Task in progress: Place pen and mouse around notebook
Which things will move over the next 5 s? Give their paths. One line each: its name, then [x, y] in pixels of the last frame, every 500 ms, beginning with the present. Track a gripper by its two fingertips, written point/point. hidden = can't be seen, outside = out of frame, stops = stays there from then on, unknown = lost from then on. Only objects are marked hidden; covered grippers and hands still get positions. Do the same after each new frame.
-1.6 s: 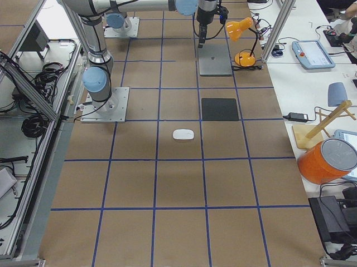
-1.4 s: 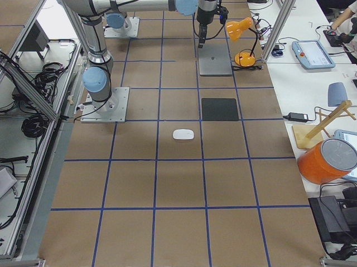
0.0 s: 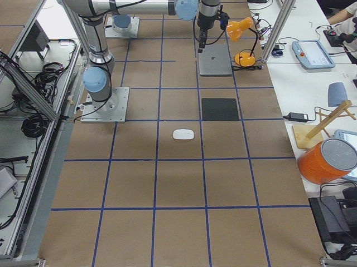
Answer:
white computer mouse: [184, 134] [184, 134] [184, 134] [184, 134] [184, 134] [190, 130] [201, 123] [211, 117] [215, 111] [219, 106] [220, 105]
pink pen: hidden hidden hidden [184, 10] [184, 10] [184, 8] [186, 5] [187, 1] [193, 7] [200, 14] [198, 24]
robot's left gripper: outside outside outside outside/[185, 5] [185, 5]/[185, 10] [185, 8]/[185, 11] [185, 9]/[185, 10] [190, 0]/[190, 2] [198, 2]/[198, 3] [202, 14]/[203, 15] [200, 27]/[202, 28]
robot's right gripper: [201, 40]/[200, 51] [200, 79]/[199, 92] [187, 116]/[187, 130] [183, 125]/[183, 138] [185, 129]/[184, 142] [185, 130]/[184, 142] [190, 131]/[190, 140] [215, 111]/[215, 119] [222, 99]/[223, 107] [221, 101]/[222, 109] [224, 93]/[225, 105]

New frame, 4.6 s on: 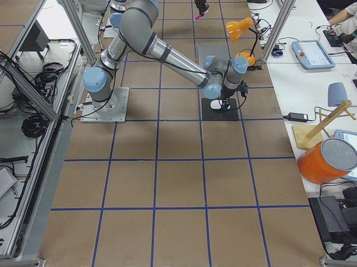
pink pen: [201, 15] [197, 27] [193, 39] [188, 50] [186, 55] [185, 58] stops
robot's left gripper: [202, 17]/[203, 18] [199, 30]/[201, 30] [194, 39]/[196, 40] [188, 49]/[190, 50] [185, 54]/[188, 55] [184, 56]/[186, 57] [184, 57]/[186, 57] [182, 51]/[193, 54] [191, 35]/[202, 39] [196, 17]/[205, 23] [197, 2]/[203, 8]
robot's right gripper: [222, 100]/[222, 109] [224, 90]/[226, 102] [218, 66]/[221, 77] [202, 37]/[203, 48] [196, 34]/[197, 45] [201, 38]/[201, 49] stops

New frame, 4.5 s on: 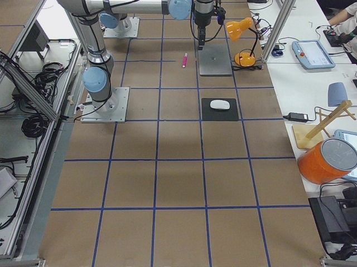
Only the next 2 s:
robot's left gripper: [196, 18]/[205, 24] [198, 3]/[203, 9] outside outside outside

